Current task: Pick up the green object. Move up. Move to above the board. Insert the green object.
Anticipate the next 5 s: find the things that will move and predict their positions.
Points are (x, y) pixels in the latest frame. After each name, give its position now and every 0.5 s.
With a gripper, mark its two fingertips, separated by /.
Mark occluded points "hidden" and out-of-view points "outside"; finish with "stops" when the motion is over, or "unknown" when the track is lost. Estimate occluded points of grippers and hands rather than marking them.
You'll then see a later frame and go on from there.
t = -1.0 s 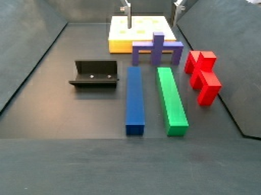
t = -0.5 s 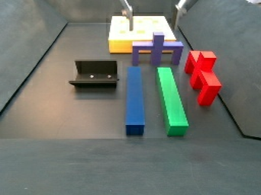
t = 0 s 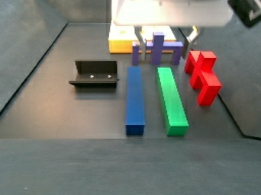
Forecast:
green bar: (171, 99) (171, 99) (171, 99) (171, 99) (171, 99) (173, 99) (173, 98) (174, 96) (179, 87) (186, 67) hidden
gripper: (143, 55)/(181, 55) (148, 72)/(184, 73) (149, 85)/(184, 86) (151, 93)/(185, 93) (152, 95)/(185, 95) (162, 96)/(177, 96) (163, 94)/(178, 94) (164, 93)/(178, 92) (165, 88)/(179, 87) (172, 58)/(190, 58) outside

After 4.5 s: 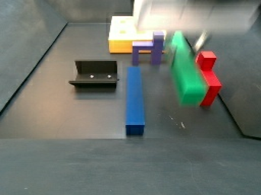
green bar: (186, 67) hidden hidden hidden hidden hidden hidden (153, 1) (152, 12) (150, 22) (151, 24)
gripper: (172, 58)/(190, 58) outside outside outside outside outside outside outside (145, 9)/(155, 9) (144, 18)/(154, 18) (145, 22)/(154, 21)

